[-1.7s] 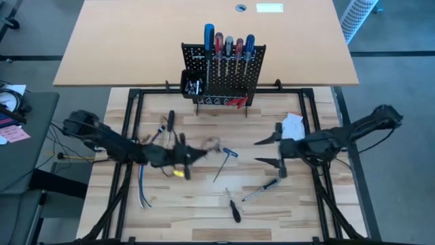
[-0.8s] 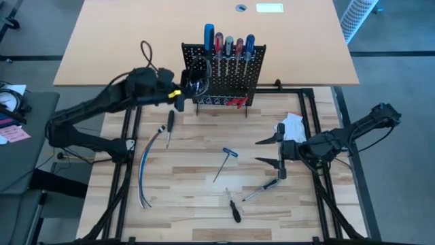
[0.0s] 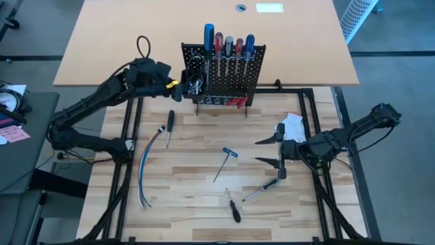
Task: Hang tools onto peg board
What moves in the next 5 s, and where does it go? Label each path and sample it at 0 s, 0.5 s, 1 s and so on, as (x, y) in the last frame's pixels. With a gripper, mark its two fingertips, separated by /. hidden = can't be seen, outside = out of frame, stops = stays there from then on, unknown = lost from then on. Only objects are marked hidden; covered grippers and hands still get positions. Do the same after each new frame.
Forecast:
grey-handled screwdriver: (262, 189) (262, 189) (262, 189) (262, 189) (262, 189) (262, 189) (261, 189) (259, 184) (246, 173) (228, 170) (225, 170)
robot's left gripper: (188, 85)/(189, 86) (185, 79)/(187, 80) (182, 76)/(185, 78) (155, 83)/(157, 86) (168, 120)/(169, 122) (184, 146)/(185, 148) (203, 171)/(203, 174) (217, 175)/(217, 182) (227, 173)/(227, 181) (223, 166)/(223, 173) (220, 165)/(220, 168)
robot's right gripper: (255, 158)/(255, 144) (255, 158)/(255, 144) (255, 158)/(255, 144) (253, 163)/(253, 149) (256, 179)/(253, 166) (281, 190)/(279, 178) (276, 188)/(275, 177) (274, 186)/(273, 180) (253, 174)/(254, 169) (239, 174)/(240, 169) (236, 175)/(237, 170)

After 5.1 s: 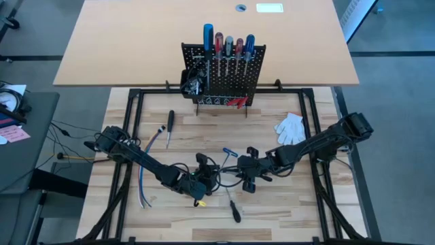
grey-handled screwdriver: (225, 170) (222, 165) (220, 164) (219, 164) (218, 164) (219, 163) (218, 164) (225, 139) (230, 104) (232, 96) (232, 95)
robot's left gripper: (220, 166)/(220, 167) (216, 164)/(216, 165) (214, 166)/(214, 166) (216, 166)/(216, 166) (216, 166)/(216, 166) (215, 165)/(215, 165) (215, 165)/(215, 165) (208, 153)/(211, 159) (204, 150)/(208, 156) stops
robot's right gripper: (236, 176)/(237, 169) (242, 169)/(244, 159) (232, 167)/(234, 155) (228, 169)/(227, 157) (228, 166)/(226, 158) (227, 169)/(225, 157) (219, 168)/(218, 162) (220, 148)/(220, 142) (225, 103)/(227, 98) (229, 97)/(232, 93) (230, 95)/(233, 91)

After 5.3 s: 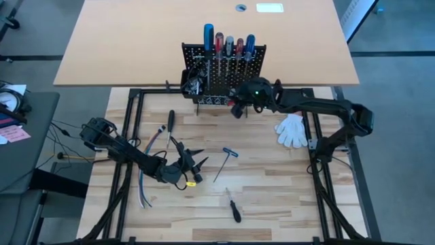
black-handled screwdriver: (233, 206) (233, 206) (233, 206) (233, 206) (233, 206) (233, 206) (229, 194) (224, 181) (219, 167) (219, 159) (221, 154)
robot's left gripper: (205, 151)/(208, 157) (205, 151)/(208, 157) (205, 151)/(208, 157) (205, 152)/(208, 159) (211, 160)/(213, 168) (230, 192)/(226, 199) (233, 196)/(229, 201) (226, 196)/(226, 196) (215, 173)/(215, 173) (214, 163)/(214, 163) (214, 163)/(214, 164)
robot's right gripper: (228, 96)/(231, 91) (228, 97)/(231, 91) (229, 104)/(235, 92) (240, 128)/(243, 114) (246, 188)/(243, 174) (251, 210)/(244, 195) (258, 214)/(251, 198) (257, 208)/(251, 192) (244, 188)/(243, 172) (223, 168)/(225, 152) (216, 165)/(217, 153)

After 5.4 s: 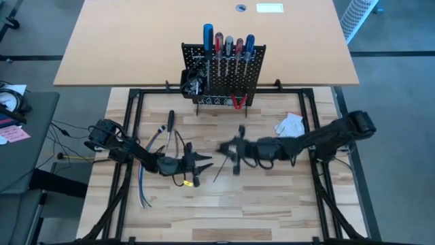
black-handled screwdriver: (222, 149) (217, 105) (217, 95) stops
blue T-handle hex key: (226, 163) (226, 163) (226, 163) (226, 163) (226, 163) (226, 163) (224, 163) (222, 164) (221, 168) (220, 175) (221, 175)
robot's left gripper: (213, 159)/(214, 164) (208, 155)/(210, 161) (207, 155)/(210, 161) (207, 155)/(210, 161) (207, 155)/(210, 161) (207, 155)/(210, 161) (208, 156)/(210, 162) (208, 157)/(210, 163) (209, 166)/(210, 173) (217, 159)/(217, 167) (214, 162)/(214, 163)
robot's right gripper: (216, 149)/(217, 143) (213, 105)/(215, 100) (214, 95)/(217, 91) (214, 96)/(217, 91) (215, 94)/(219, 88) (218, 99)/(221, 94) (229, 142)/(229, 137) (234, 161)/(235, 155) (224, 168)/(225, 162) stops

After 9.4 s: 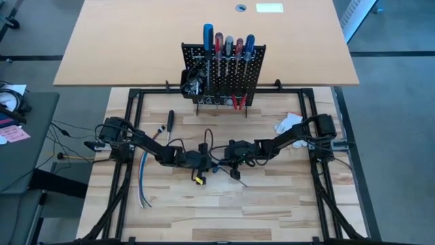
robot's left gripper: (218, 165)/(218, 165) (217, 169)/(217, 169) (215, 169)/(215, 169) (215, 169)/(215, 169) (215, 169)/(215, 169) (215, 169)/(215, 169) (215, 169)/(215, 169) (216, 165)/(216, 165) (204, 159)/(204, 159) (202, 169)/(201, 174) (213, 174)/(212, 183)
robot's right gripper: (220, 164)/(220, 164) (220, 164)/(220, 164) (222, 164)/(221, 160) (239, 179)/(238, 172) (246, 182)/(247, 176) (246, 184)/(246, 179) (247, 183)/(248, 181) (247, 180)/(247, 180) (244, 174)/(244, 174) (241, 175)/(241, 175) (238, 185)/(238, 185)

